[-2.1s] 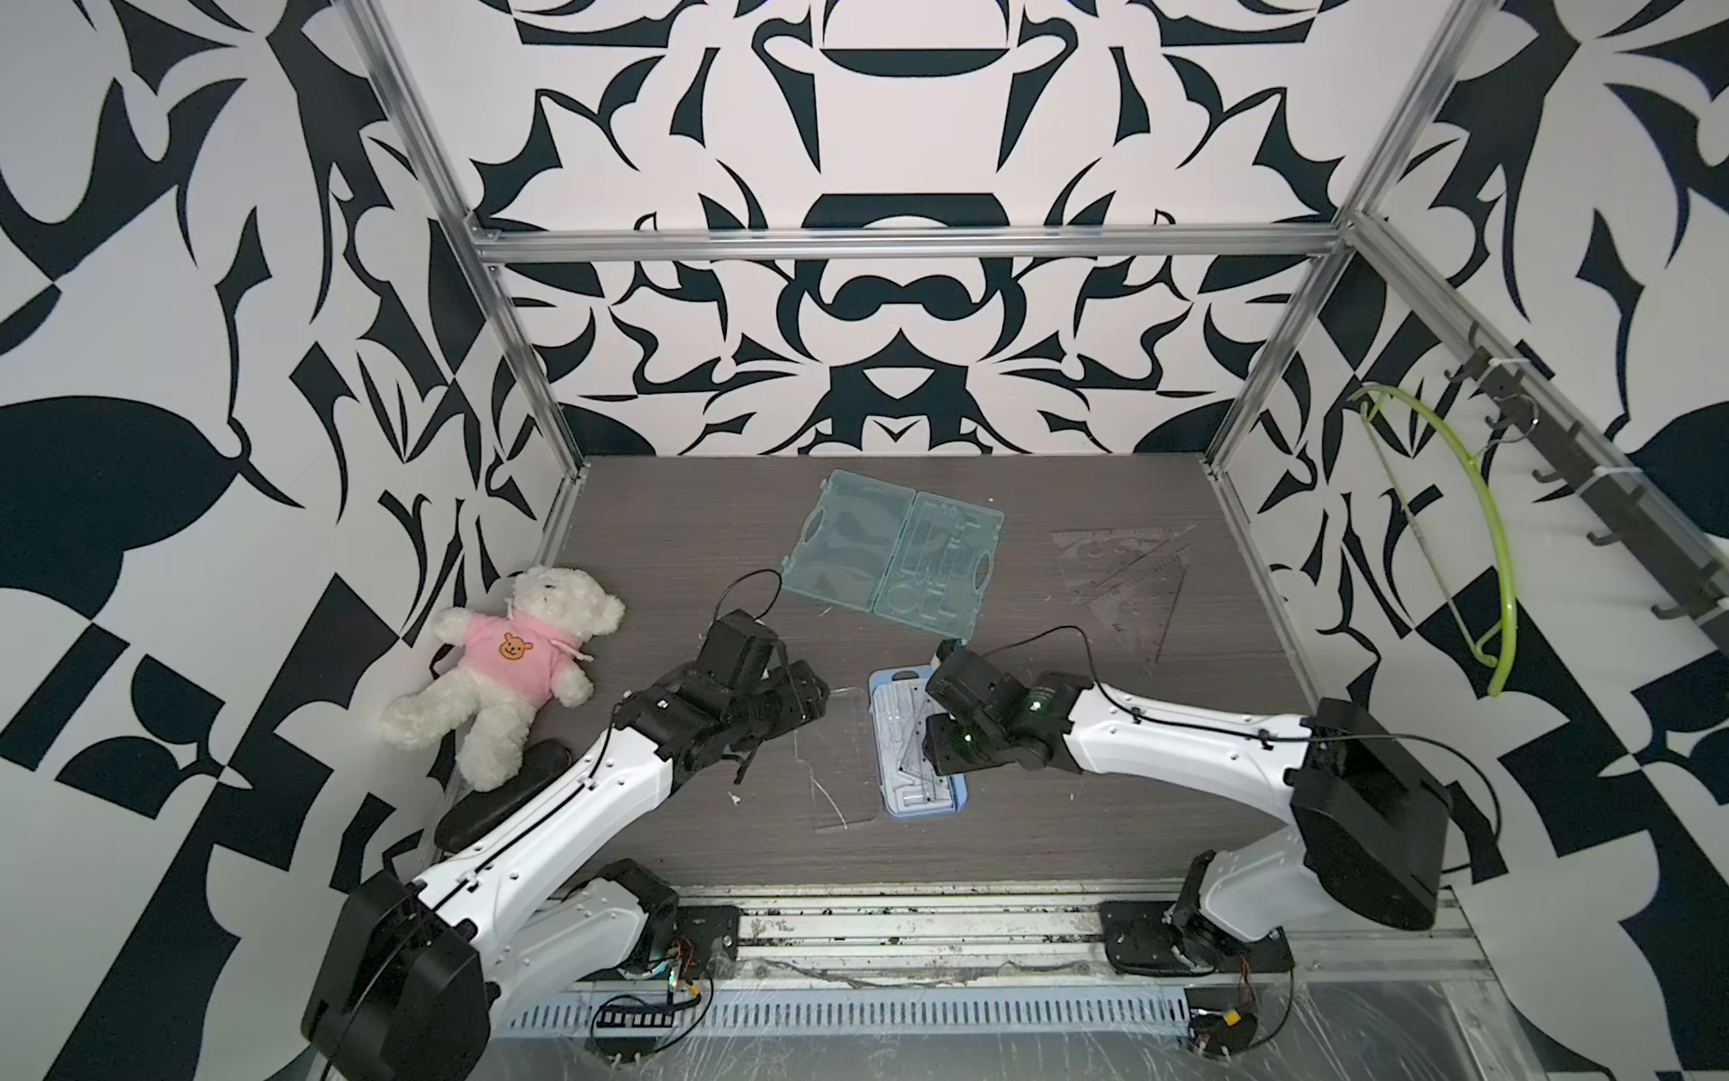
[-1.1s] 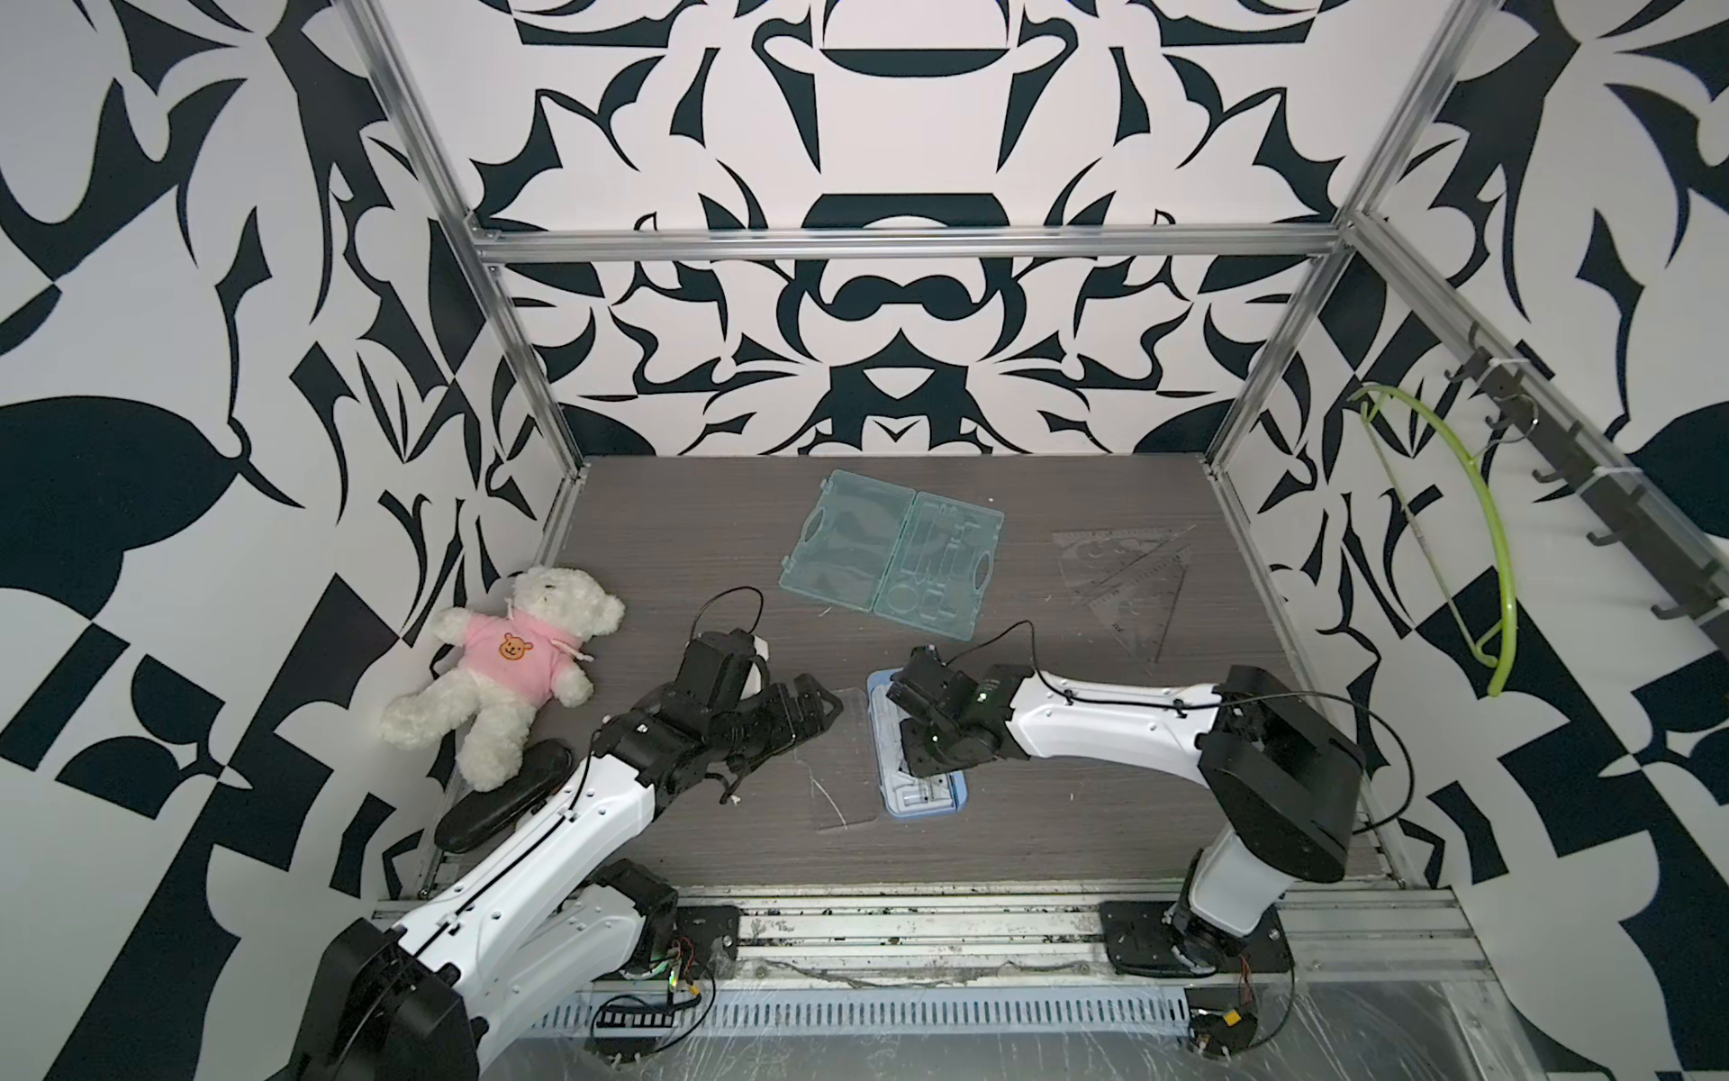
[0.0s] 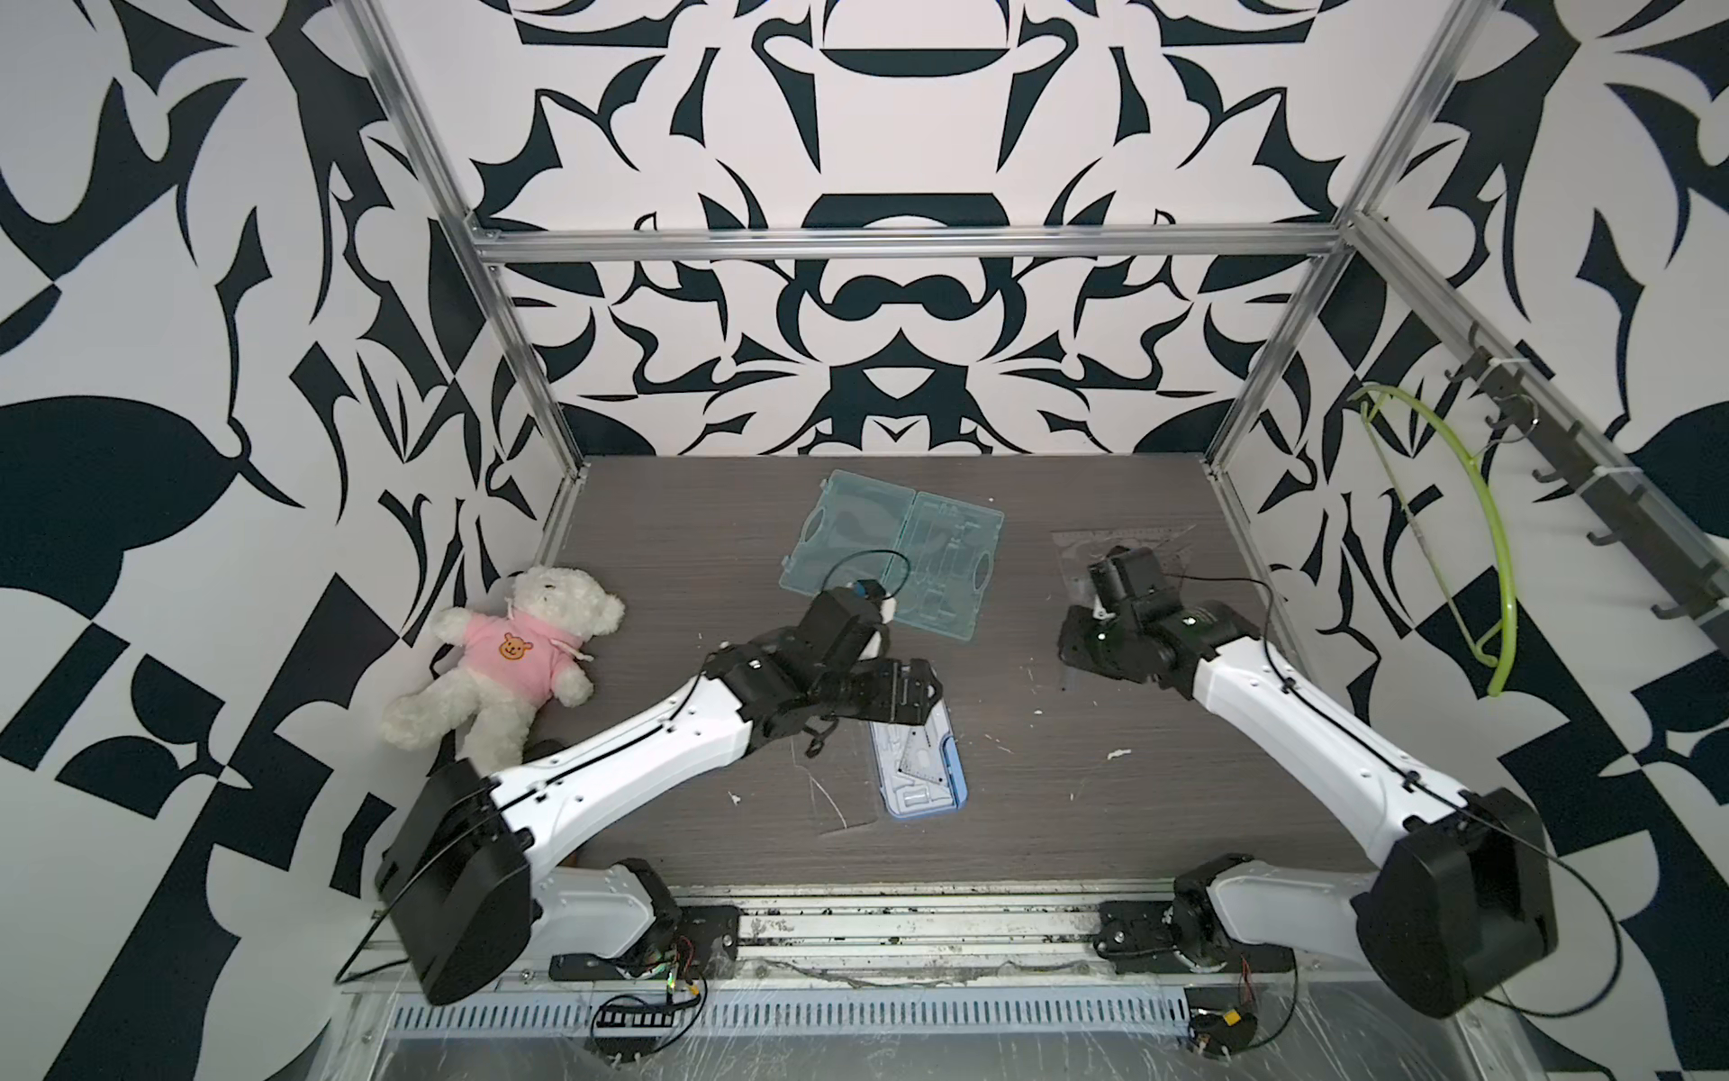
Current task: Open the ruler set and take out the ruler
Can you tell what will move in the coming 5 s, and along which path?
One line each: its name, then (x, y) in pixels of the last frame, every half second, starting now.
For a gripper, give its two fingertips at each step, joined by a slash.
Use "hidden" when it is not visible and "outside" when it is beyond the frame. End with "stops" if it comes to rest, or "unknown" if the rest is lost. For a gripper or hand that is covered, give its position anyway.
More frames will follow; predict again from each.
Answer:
clear straight ruler: (1064, 662) (1155, 679) (1164, 680) stops
robot's left gripper: (874, 687)/(941, 693) (965, 706)/(1030, 728) (986, 713)/(1049, 739) (977, 704)/(1041, 731) (885, 659)/(951, 667) (789, 709)/(845, 679) (771, 742)/(824, 703) (763, 756)/(819, 717) stops
robot's right gripper: (1063, 645)/(1080, 650) (1161, 674)/(1178, 684) (1167, 684)/(1185, 692) (1164, 679)/(1187, 689) (1151, 643)/(1182, 656) (986, 692)/(1016, 689) (917, 742)/(943, 737) (890, 758)/(921, 752) stops

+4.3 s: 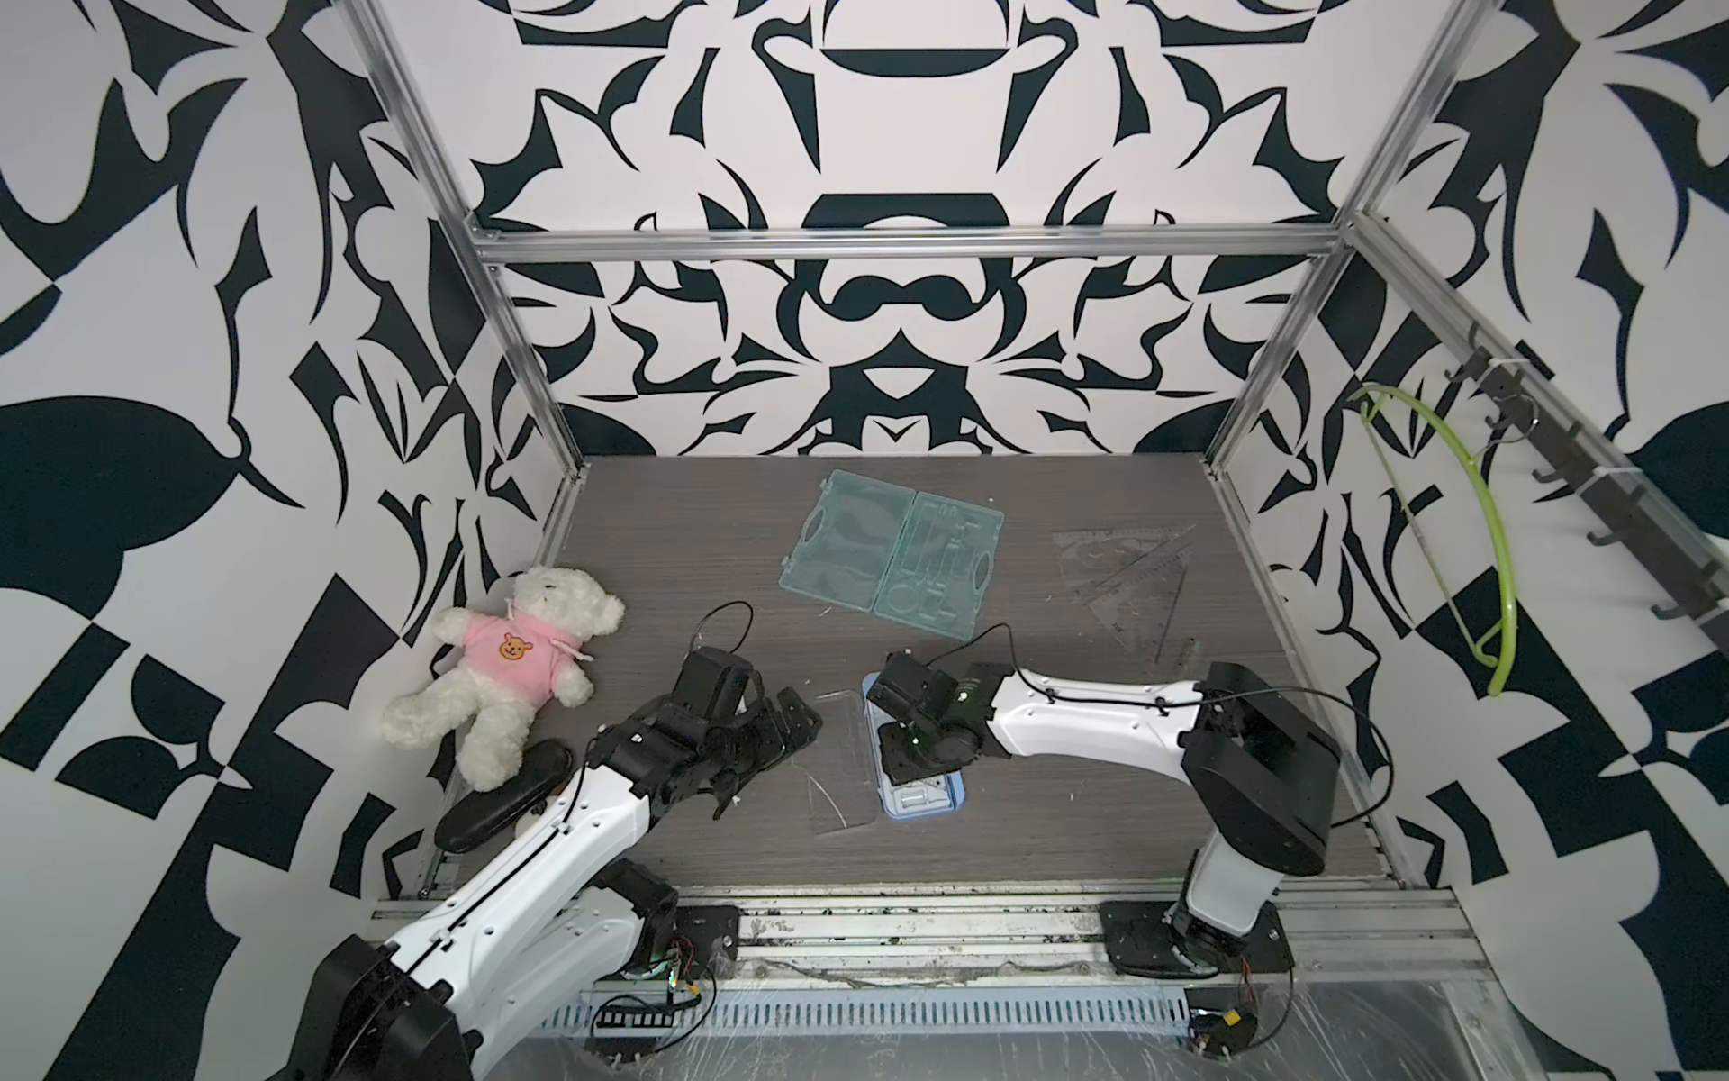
robot's right gripper: (885, 767)/(916, 760) (887, 773)/(920, 766) (893, 768)/(925, 762) (887, 770)/(918, 762) (892, 767)/(910, 763) (892, 760)/(908, 756) (898, 755)/(912, 751) (914, 745)/(943, 734) (911, 751)/(939, 739) stops

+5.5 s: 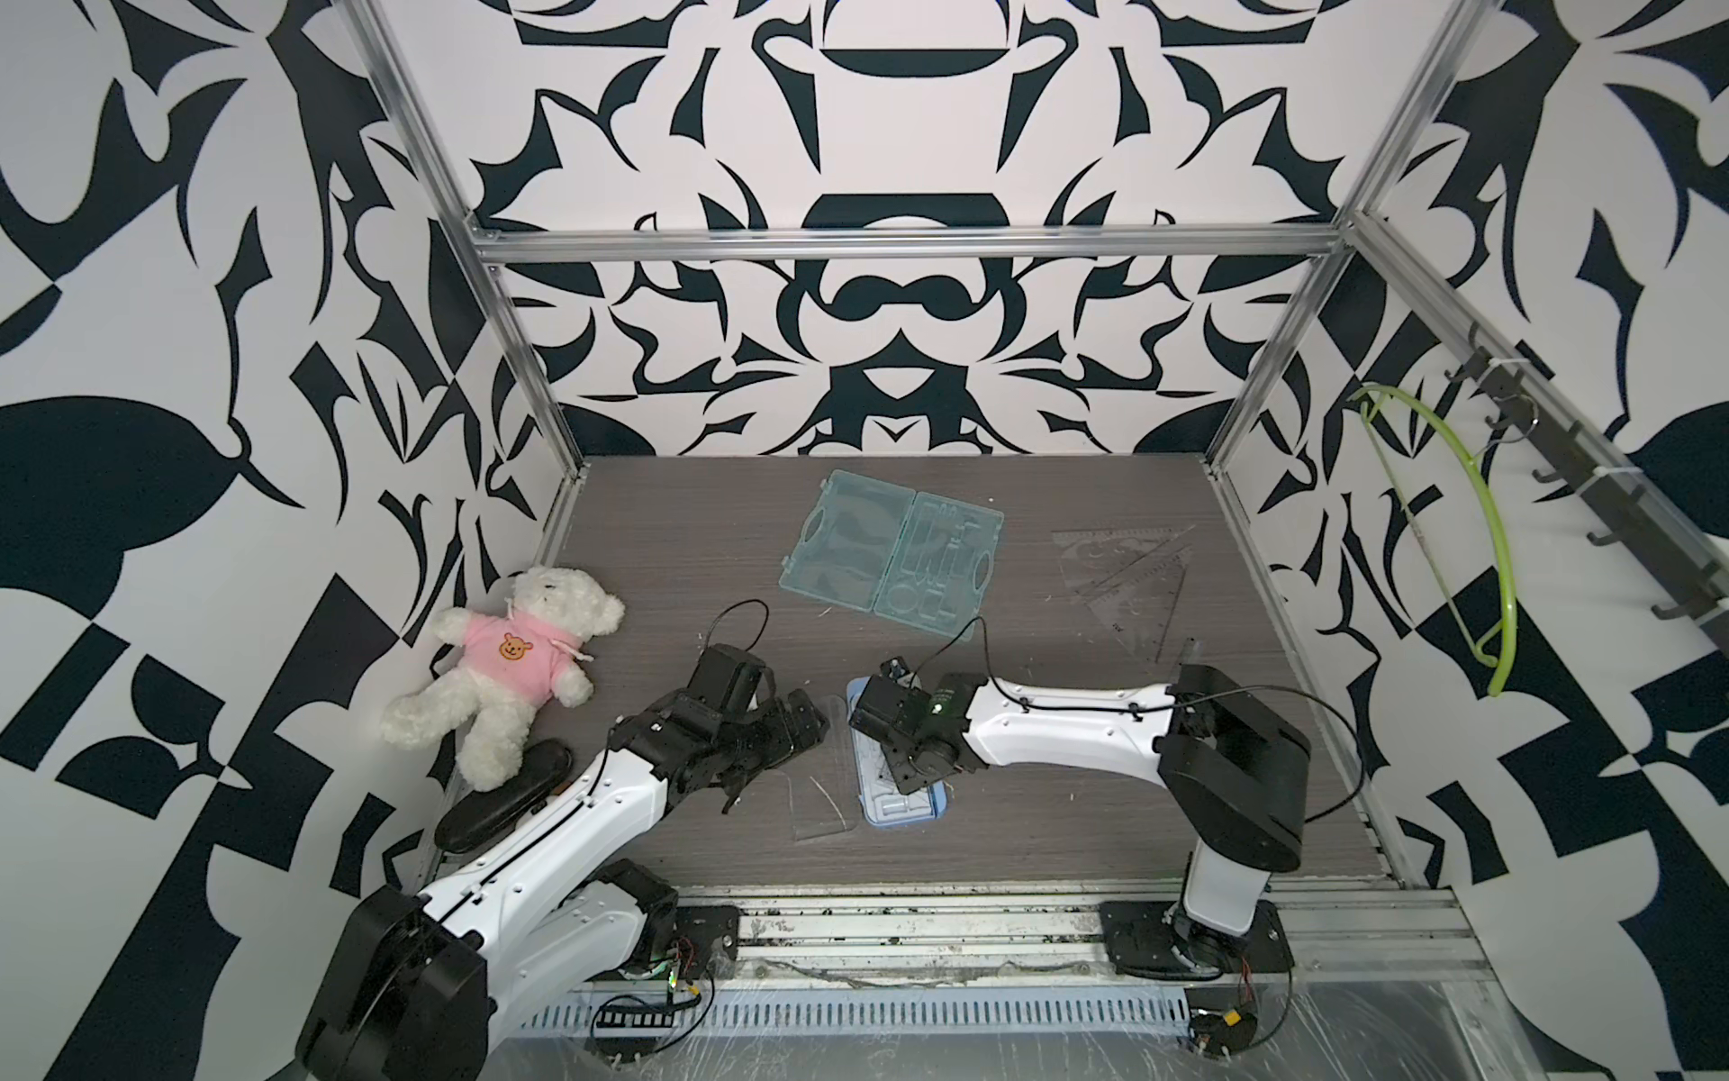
robot's right gripper: (905, 767)/(939, 752) (908, 760)/(941, 745) (915, 746)/(946, 732) (917, 739)/(949, 724) (907, 746)/(941, 730) (916, 754)/(950, 737) (920, 746)/(951, 729) (928, 732)/(958, 716) (938, 726)/(966, 713) (937, 726)/(956, 718) (939, 724)/(949, 720)

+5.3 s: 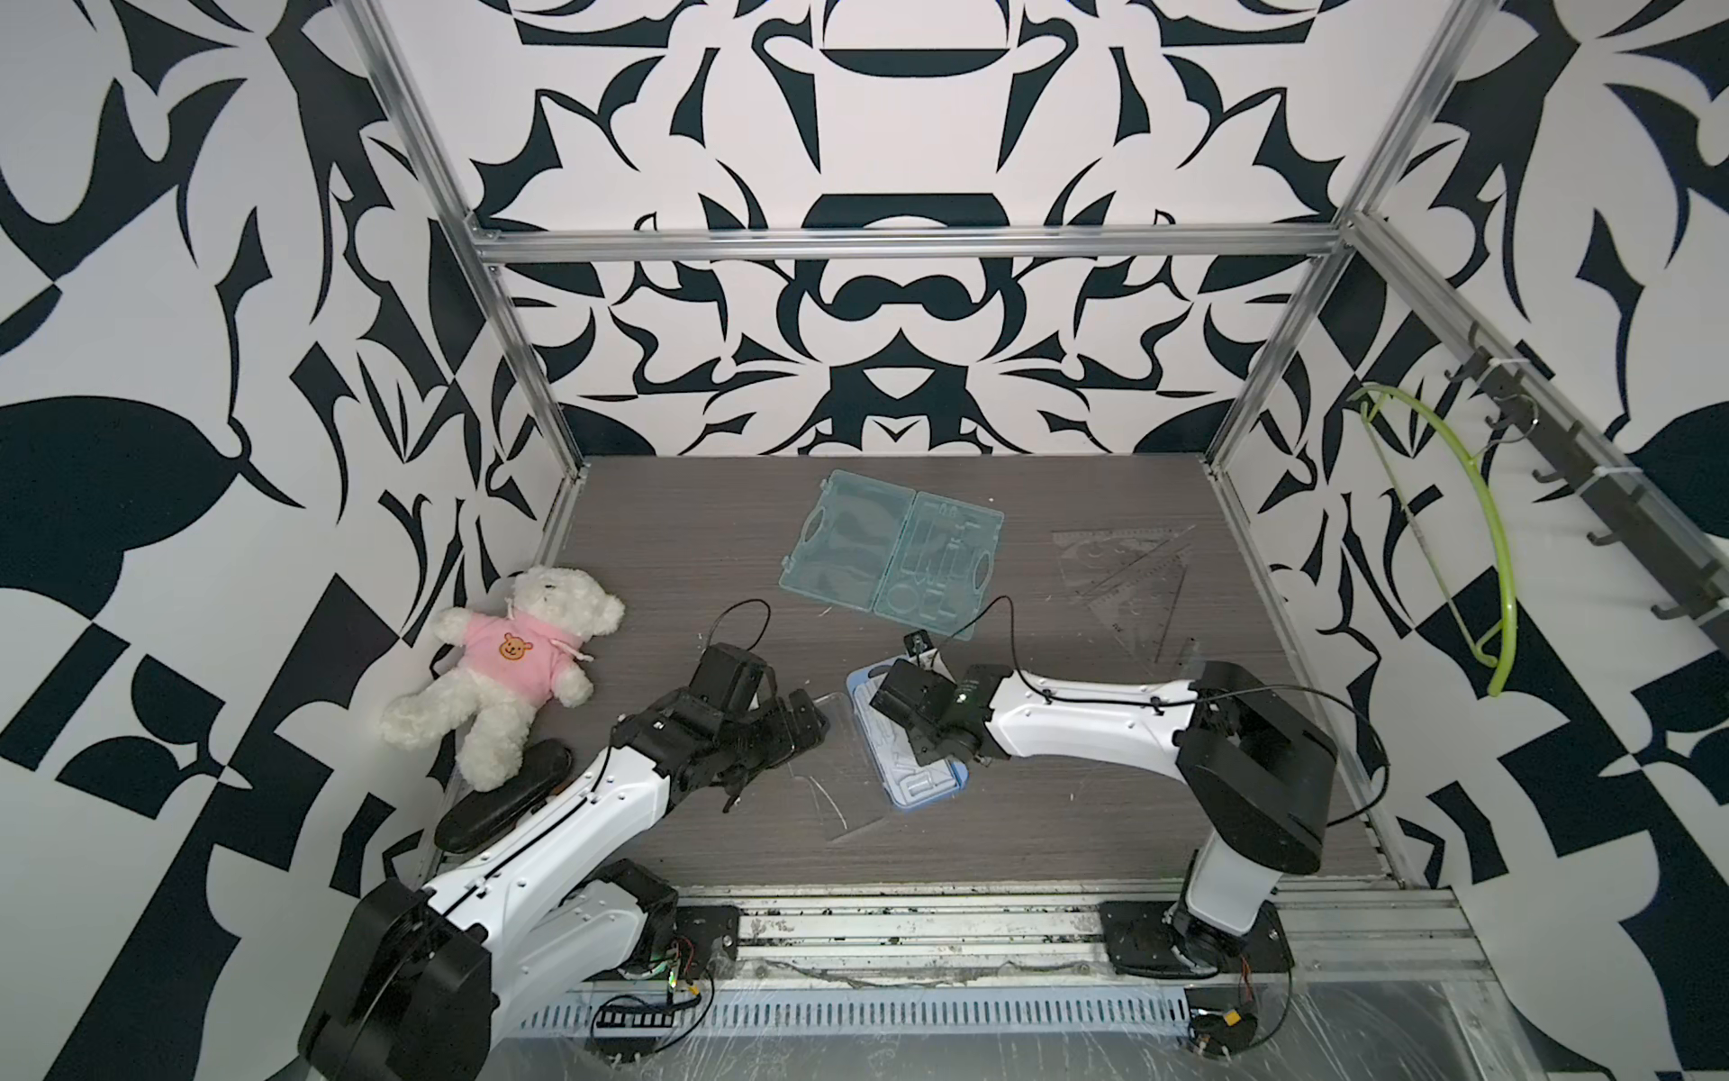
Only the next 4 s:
clear triangle ruler: (916, 738) (932, 727) (1064, 683) (1093, 692) stops
robot's left gripper: (769, 759)/(828, 726) (769, 757)/(829, 727) (879, 693)/(949, 706) (927, 698)/(995, 724) (923, 694)/(991, 720) (782, 595)/(852, 583) (649, 608)/(719, 591) (621, 615)/(689, 599) (658, 610)/(722, 607)
robot's right gripper: (939, 721)/(949, 718) (954, 704)/(964, 702) (1088, 691)/(1098, 693) (1106, 705)/(1116, 708) (1087, 696)/(1111, 703) (1098, 622)/(1133, 633) (1132, 593)/(1173, 600) (1124, 625)/(1154, 627) (1101, 623)/(1135, 623)

